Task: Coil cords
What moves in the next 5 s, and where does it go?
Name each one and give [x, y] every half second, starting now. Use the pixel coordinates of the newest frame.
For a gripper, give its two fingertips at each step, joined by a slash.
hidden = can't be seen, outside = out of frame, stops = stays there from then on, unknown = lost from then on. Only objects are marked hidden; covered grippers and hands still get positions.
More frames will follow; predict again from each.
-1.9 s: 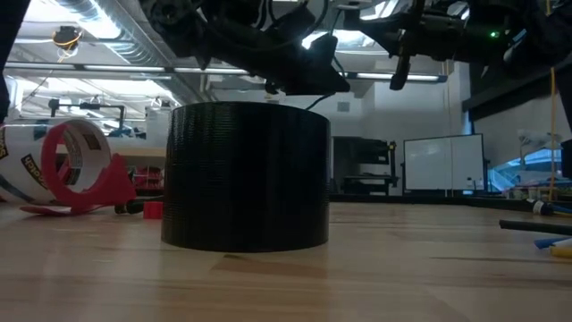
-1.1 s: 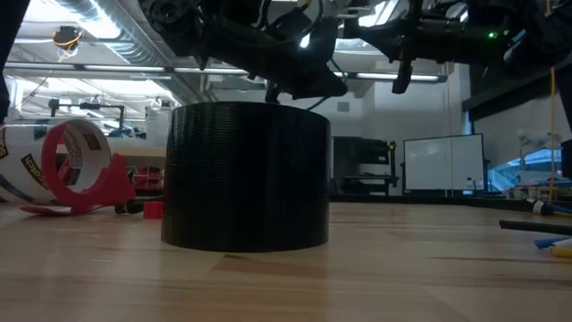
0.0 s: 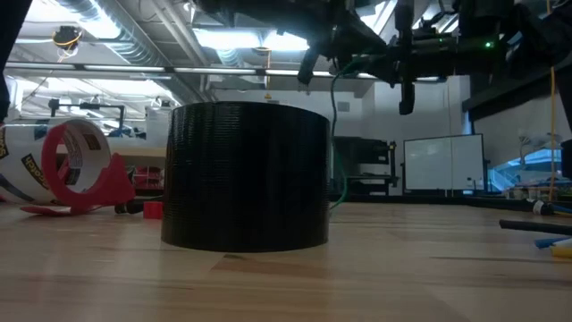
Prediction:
green cord: [334, 152] [334, 152] [332, 143] [327, 132] [298, 111] [271, 98] [271, 100] [285, 99] [292, 95] [299, 90] [305, 106]
grey oval cord winder: [342, 51] [340, 64] [339, 75] [339, 83] [338, 80] [337, 69] [338, 54] [339, 47] [340, 40] [341, 33] [342, 43]
robot's left gripper: [384, 48]/[384, 48] [382, 54]/[382, 54] [375, 43]/[375, 43] [363, 51]/[363, 51] [332, 61]/[333, 61] [303, 92]/[303, 92] [303, 89]/[304, 88] [300, 91]/[308, 86] [284, 102]/[291, 100] [293, 109]/[296, 108] [308, 96]/[308, 96]
robot's right gripper: [354, 65]/[354, 65] [352, 80]/[352, 80] [352, 92]/[352, 92] [353, 98]/[353, 98] [352, 94]/[352, 94] [350, 83]/[350, 83] [349, 71]/[349, 71] [350, 62]/[350, 62] [350, 56]/[350, 56] [351, 52]/[351, 52] [353, 59]/[353, 59]

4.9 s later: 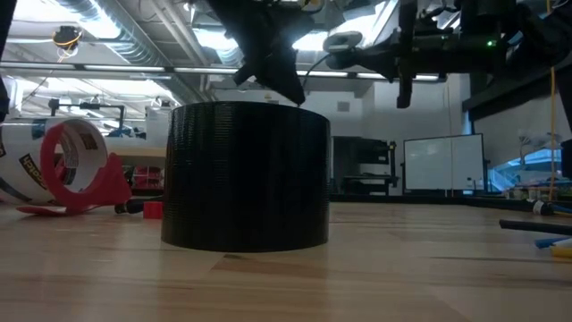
green cord: [299, 103] [328, 116] [352, 156] [357, 159] [425, 157] [415, 160] [416, 155] [383, 159] [374, 159] [399, 157] [377, 159]
grey oval cord winder: [342, 42] [342, 48] [341, 57] [341, 57] [341, 59] [341, 66] [340, 74] [339, 81] [338, 79] stops
robot's left gripper: [301, 102]/[302, 102] [334, 102]/[334, 102] [358, 75]/[358, 75] [365, 84]/[365, 84] [378, 60]/[378, 60] [375, 61]/[375, 61] [377, 54]/[377, 54] [371, 59]/[371, 59] [353, 48]/[353, 48] [346, 40]/[346, 40] [337, 53]/[337, 53]
robot's right gripper: [353, 58]/[353, 58] [354, 63]/[354, 63] [354, 74]/[354, 74] [353, 74]/[353, 74] [353, 75]/[353, 75] [352, 80]/[352, 80] [351, 89]/[351, 89] [352, 97]/[352, 97] [352, 96]/[352, 96] stops

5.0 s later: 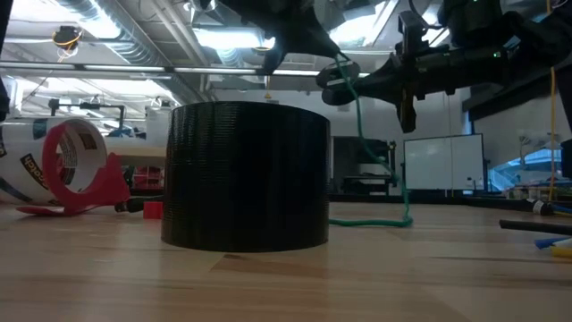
green cord: [377, 159] [369, 160] [354, 162] [332, 171] [294, 105] [287, 102] [287, 102] [287, 102] [282, 100] [284, 95] [280, 100]
grey oval cord winder: [338, 74] [338, 73] [338, 74] [338, 55] [338, 55] [339, 48] [339, 48] [339, 48] [341, 38] stops
robot's left gripper: [337, 53]/[337, 53] [332, 58]/[332, 58] [317, 71]/[318, 71] [309, 81]/[310, 80] [297, 91]/[297, 90] [274, 107]/[274, 106] [270, 120]/[271, 120] [233, 134]/[238, 132] [264, 127]/[270, 128] [286, 130]/[291, 131] [265, 119]/[268, 119]
robot's right gripper: [351, 92]/[351, 92] [351, 90]/[351, 90] [351, 90]/[351, 90] [349, 75]/[349, 75] [349, 74]/[349, 74] [349, 67]/[349, 67] [349, 67]/[349, 67] [349, 67]/[349, 67] [350, 58]/[350, 58] stops

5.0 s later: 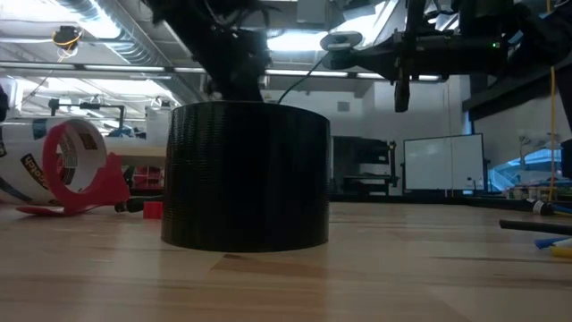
grey oval cord winder: [341, 41] [341, 40] [341, 39] [341, 35] [341, 31] stops
robot's left gripper: [265, 119]/[268, 119] [243, 130]/[247, 130] [265, 114]/[268, 112] [265, 115]/[268, 112] [262, 117]/[269, 112] [265, 113]/[272, 107] [272, 120]/[280, 115] [272, 119]/[280, 115] [266, 130]/[273, 127] [270, 127]/[271, 127] [272, 126]/[272, 126]

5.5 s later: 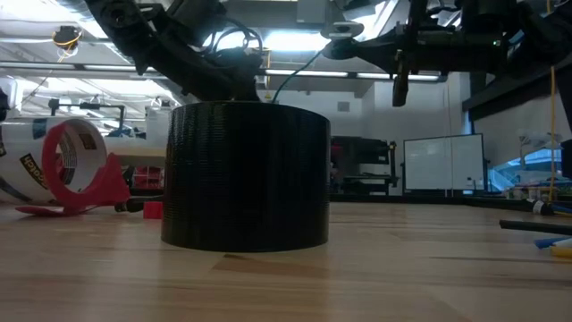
green cord: [273, 98] [273, 98] [282, 109] [304, 131] [329, 141] [330, 150] [332, 154] [379, 150] [407, 141] [389, 127] [344, 116]
grey oval cord winder: [342, 30] [342, 29] [343, 36] [344, 43] [344, 50] [343, 56] [343, 56] [342, 65] [341, 74] [340, 80] [339, 80]
robot's left gripper: [268, 129]/[274, 125] [270, 126]/[273, 123] [280, 109]/[280, 109] [302, 119]/[302, 119] [359, 100]/[359, 100] [366, 100]/[366, 100] [389, 96]/[389, 96] [404, 56]/[404, 56] [395, 44]/[395, 44] [380, 43]/[380, 43] [349, 47]/[349, 47]
robot's right gripper: [351, 51]/[351, 51] [351, 50]/[351, 50] [352, 55]/[352, 55] [355, 61]/[355, 61] [356, 73]/[356, 73] [357, 71]/[357, 72] [357, 71]/[357, 72] [356, 78]/[356, 78] [354, 91]/[354, 92] stops

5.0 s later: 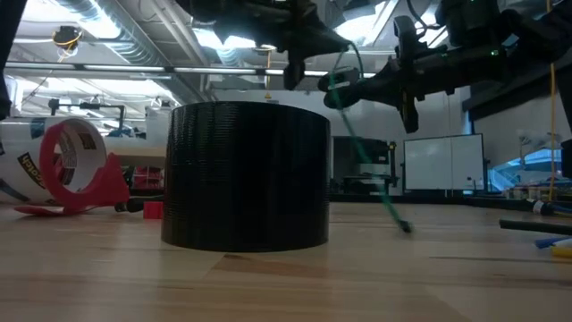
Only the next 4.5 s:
green cord: [344, 116] [300, 112] [298, 120] [302, 125] [306, 130] [319, 136] [320, 137] [354, 132] [374, 135] [399, 127]
grey oval cord winder: [339, 80] [338, 70] [338, 64] [339, 57] [340, 50] [340, 48] [342, 49] [344, 45] [344, 45] [343, 58]
robot's left gripper: [349, 47]/[349, 47] [317, 77]/[317, 77] [311, 84]/[311, 84] [303, 92]/[303, 92] [306, 95]/[307, 92] [312, 118]/[318, 111] [316, 113]/[317, 112] [337, 92]/[337, 92] [350, 93]/[350, 93] [373, 77]/[373, 77]
robot's right gripper: [352, 94]/[352, 95] [350, 84]/[350, 84] [350, 81]/[350, 81] [351, 74]/[351, 74] [351, 67]/[351, 67] [351, 64]/[351, 65] [354, 65]/[354, 65] [355, 58]/[355, 58] [355, 59]/[355, 59] [354, 70]/[355, 71]

